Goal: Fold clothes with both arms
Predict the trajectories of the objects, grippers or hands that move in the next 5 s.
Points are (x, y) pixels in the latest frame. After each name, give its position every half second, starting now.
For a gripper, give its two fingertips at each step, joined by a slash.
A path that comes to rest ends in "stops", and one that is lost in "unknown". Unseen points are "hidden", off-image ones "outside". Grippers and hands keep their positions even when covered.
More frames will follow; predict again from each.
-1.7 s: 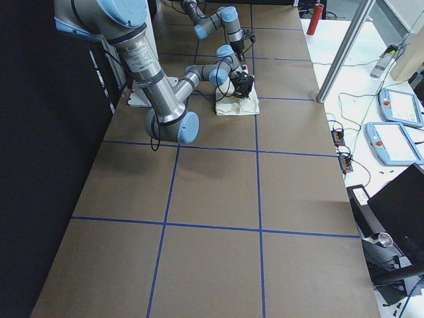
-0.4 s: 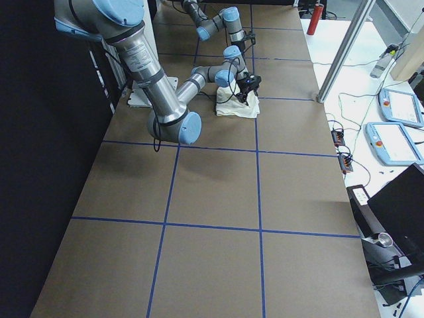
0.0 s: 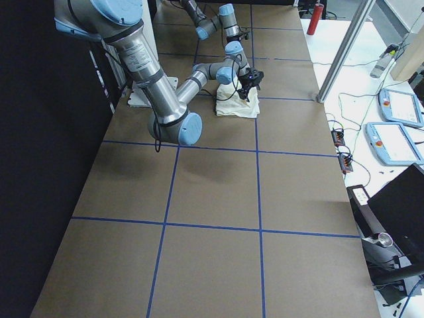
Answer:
robot's left gripper: (242, 65)/(239, 69) (241, 70)/(233, 71) (239, 74)/(228, 74) (237, 75)/(225, 75) (235, 75)/(224, 74) (235, 76)/(224, 75) (232, 77)/(226, 76) (226, 76)/(224, 76) (221, 75)/(221, 75) stops

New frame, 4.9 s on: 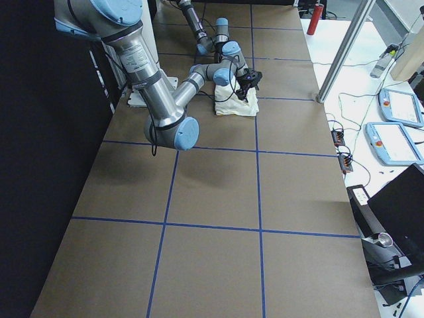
robot's left gripper: (223, 76)/(218, 73) (223, 76)/(219, 74) (220, 75)/(220, 75) (221, 75)/(221, 75) (228, 72)/(224, 70) (235, 63)/(231, 62) (236, 55)/(232, 54) (236, 53)/(230, 52) stops
robot's right gripper: (257, 91)/(248, 102) (258, 91)/(248, 102) (257, 91)/(248, 102) (257, 90)/(248, 102) (255, 88)/(246, 99) (245, 84)/(239, 96) (235, 90)/(233, 100) (238, 97)/(237, 107) (241, 101)/(240, 110) (250, 101)/(249, 110) (257, 98)/(256, 107)

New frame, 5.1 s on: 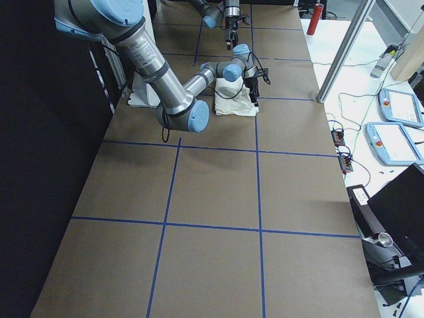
robot's left gripper: (235, 52)/(229, 51) (236, 52)/(232, 52) (249, 42)/(245, 45) (264, 20)/(259, 27) outside/(264, 4) outside outside outside stops
robot's right gripper: (258, 97)/(257, 106) (267, 92)/(266, 102) (278, 102)/(280, 114) (287, 140)/(295, 155) (261, 195)/(266, 217) (239, 210)/(240, 234) (232, 214)/(232, 238) (233, 208)/(234, 231) (234, 201)/(236, 224) stops

